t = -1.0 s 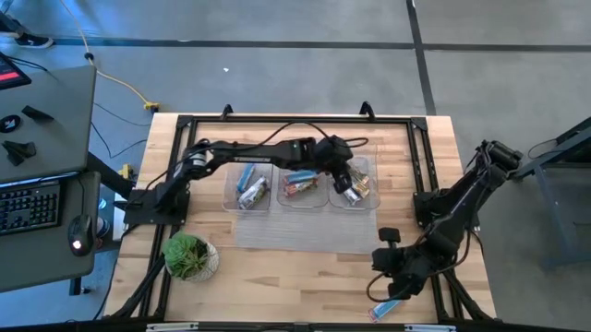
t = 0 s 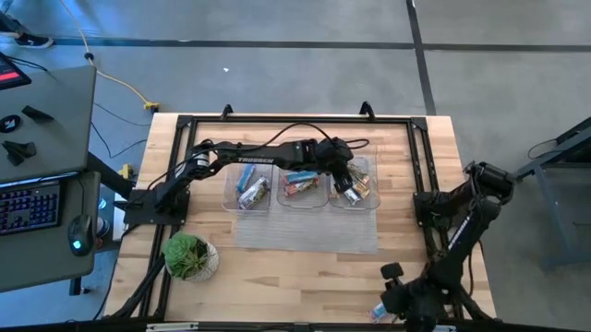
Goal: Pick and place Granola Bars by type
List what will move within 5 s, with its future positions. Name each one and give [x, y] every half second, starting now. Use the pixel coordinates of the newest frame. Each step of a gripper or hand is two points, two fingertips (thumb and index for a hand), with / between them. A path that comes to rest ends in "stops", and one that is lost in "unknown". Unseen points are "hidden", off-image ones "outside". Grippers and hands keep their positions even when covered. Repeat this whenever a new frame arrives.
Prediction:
light blue granola bar: [386, 307] [385, 308] [371, 286] [337, 231] [309, 186] [306, 180] [303, 173] stops
robot's left gripper: [348, 163]/[351, 169] [362, 152]/[365, 158] [360, 137]/[363, 144] [323, 107]/[325, 115] [278, 107]/[280, 115] [275, 112]/[278, 120] [273, 112]/[277, 120] [211, 123]/[214, 132] [221, 177]/[220, 187] [211, 187]/[210, 195] [222, 204]/[220, 213]
robot's right gripper: [388, 310]/[384, 300] [387, 314]/[381, 303] [382, 308]/[379, 298] [349, 283]/[348, 276] [296, 185]/[297, 179] [299, 172]/[300, 166] [295, 161]/[298, 151] [367, 156]/[371, 145] [399, 176]/[400, 165] [394, 184]/[394, 174] [384, 187]/[385, 177]

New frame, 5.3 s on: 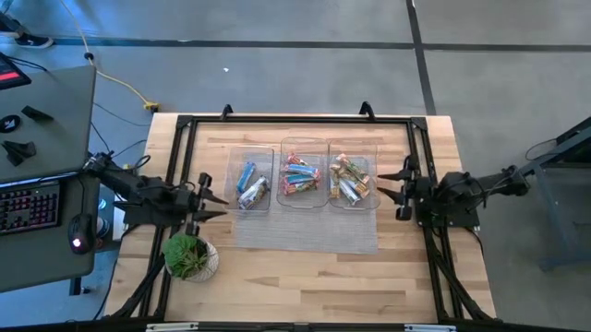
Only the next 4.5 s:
gloved human hand: outside outside outside outside outside outside outside [56, 240]/[76, 218] [63, 235]/[78, 217] [68, 231]/[79, 216]

